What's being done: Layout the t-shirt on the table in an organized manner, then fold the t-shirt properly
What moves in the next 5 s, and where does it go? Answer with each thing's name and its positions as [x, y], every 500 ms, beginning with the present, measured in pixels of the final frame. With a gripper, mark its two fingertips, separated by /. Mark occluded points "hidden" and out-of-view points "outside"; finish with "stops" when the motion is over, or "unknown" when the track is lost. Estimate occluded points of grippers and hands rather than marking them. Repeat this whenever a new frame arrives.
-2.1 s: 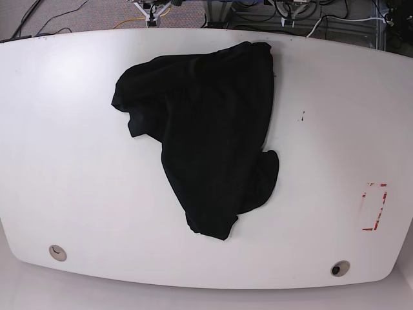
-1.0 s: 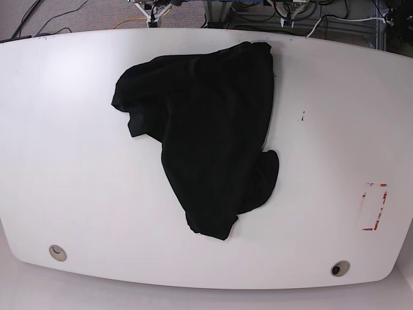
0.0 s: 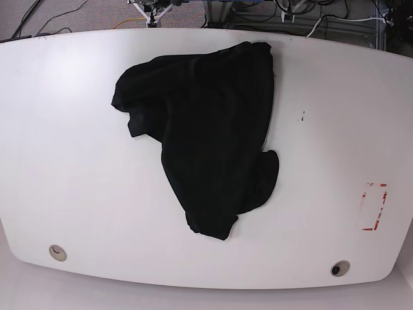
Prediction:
robot's left gripper: [290, 2]/[274, 0] [297, 3]/[280, 2] [302, 3]/[285, 1] outside outside outside [351, 17]/[329, 13] [362, 45]/[340, 42] [368, 63]/[345, 62] [360, 90]/[337, 88] [356, 98]/[332, 97]
robot's right gripper: [166, 10]/[163, 9] [161, 7]/[158, 7] [154, 3]/[150, 3] outside outside outside [144, 11]/[138, 12] [142, 43]/[136, 44] [134, 74]/[129, 74] [137, 96]/[118, 97] [125, 110]/[106, 109]

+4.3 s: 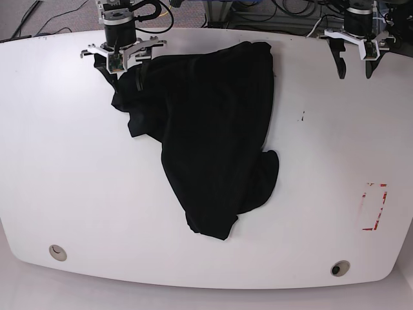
robot's left gripper: [369, 80]/[346, 80] [357, 99]/[333, 98] [356, 99]/[332, 97] [356, 99]/[332, 97] [356, 99]/[332, 97] [356, 99]/[332, 97] [356, 99]/[332, 97] [356, 99]/[332, 97] [356, 99]/[332, 97] [357, 103]/[333, 101] [356, 102]/[333, 101]
robot's right gripper: [137, 89]/[118, 90] [134, 106]/[115, 106] [123, 107]/[105, 107] [127, 103]/[109, 105] [109, 118]/[92, 122] [115, 126]/[87, 129] [121, 122]/[98, 123] [130, 123]/[107, 123] [138, 121]/[115, 122] [141, 120]/[119, 121] [143, 116]/[121, 117]

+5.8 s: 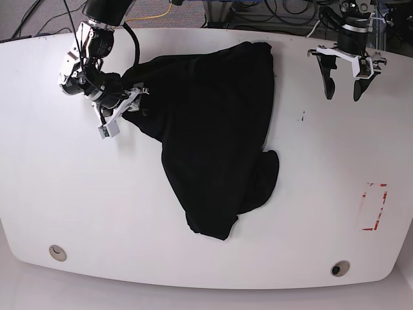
black t-shirt: [209, 125] [209, 125] [209, 125] [208, 126] [208, 126] [208, 126] [208, 126] [207, 126] [206, 126] [206, 132] [206, 142]
robot's left gripper: [356, 101]/[333, 99] [356, 101]/[333, 99] [356, 103]/[333, 101] [354, 108]/[331, 107] [342, 153]/[319, 151] [316, 173]/[296, 173] [296, 164]/[278, 164] [277, 172]/[258, 172] [266, 170]/[263, 170] [266, 171]/[265, 170] [287, 201]/[286, 201]
robot's right gripper: [153, 115]/[138, 117] [149, 115]/[141, 116] [141, 115]/[139, 116] [136, 119]/[135, 119] [135, 121]/[134, 122] [135, 121]/[134, 121] [134, 121]/[134, 121] [132, 121]/[131, 121] [132, 121]/[131, 121] [132, 122]/[131, 122] [112, 157]/[111, 157]

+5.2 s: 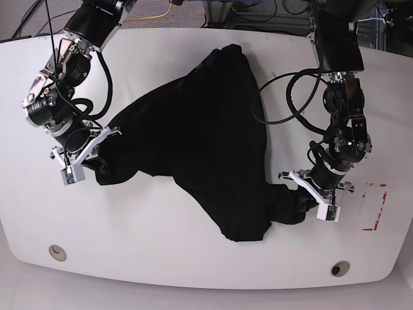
black t-shirt: [206, 146] [207, 193] [209, 240] [212, 260] [212, 257] [209, 224] [231, 170] [257, 130] [259, 107] [261, 99] [262, 98]
robot's left gripper: [300, 214]/[299, 214] [323, 249]/[322, 249] [367, 289]/[366, 289] outside outside [391, 249]/[390, 249] [386, 179]/[385, 179] [383, 122]/[382, 122] [385, 91]/[385, 91] [383, 82]/[382, 82] [382, 81]/[381, 81]
robot's right gripper: [109, 172]/[108, 173] [84, 219]/[83, 220] [60, 277]/[59, 277] outside outside [49, 276]/[48, 276] [82, 196]/[81, 196] [97, 130]/[96, 131] [107, 97]/[107, 97] [115, 76]/[99, 81] [112, 68]/[86, 73]

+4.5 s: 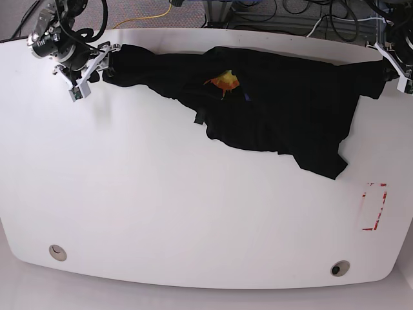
black t-shirt: [261, 99] [262, 98] [267, 96] [270, 94] stops
robot's left gripper: [383, 82]/[382, 82] [382, 81]/[381, 81] [384, 74]/[384, 74] [387, 75]/[381, 73] [389, 78]/[380, 75] [389, 80]/[380, 77] [378, 79]/[370, 75] [377, 90]/[368, 86] [381, 125]/[371, 122] [385, 136]/[369, 134] [407, 112]/[383, 105]
robot's right gripper: [115, 76]/[99, 81] [112, 68]/[86, 73] [122, 66]/[96, 72] [142, 63]/[117, 71] [159, 57]/[136, 69] [156, 59]/[143, 66] [151, 62]/[147, 65] [148, 66]/[148, 66] [148, 71]/[147, 71] [147, 76]/[147, 76] [148, 76]/[147, 77]

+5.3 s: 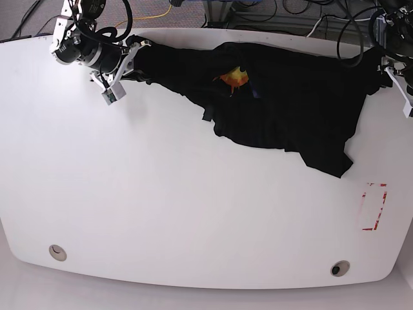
black t-shirt: [270, 96] [270, 96] [270, 96] [270, 96] [261, 104] [243, 150] [231, 223] [210, 284] [200, 273] stops
robot's left gripper: [405, 94]/[381, 87] [387, 91]/[363, 82] [377, 85]/[354, 75] [369, 82]/[364, 80] [371, 109]/[370, 108] [374, 210]/[373, 210] [390, 303]/[389, 303] outside outside outside outside
robot's right gripper: [148, 79]/[147, 79] [148, 78]/[148, 79] [148, 79]/[147, 79] [148, 79]/[147, 79] [143, 93]/[142, 94] [118, 165]/[117, 165] [62, 253]/[62, 253] outside stops

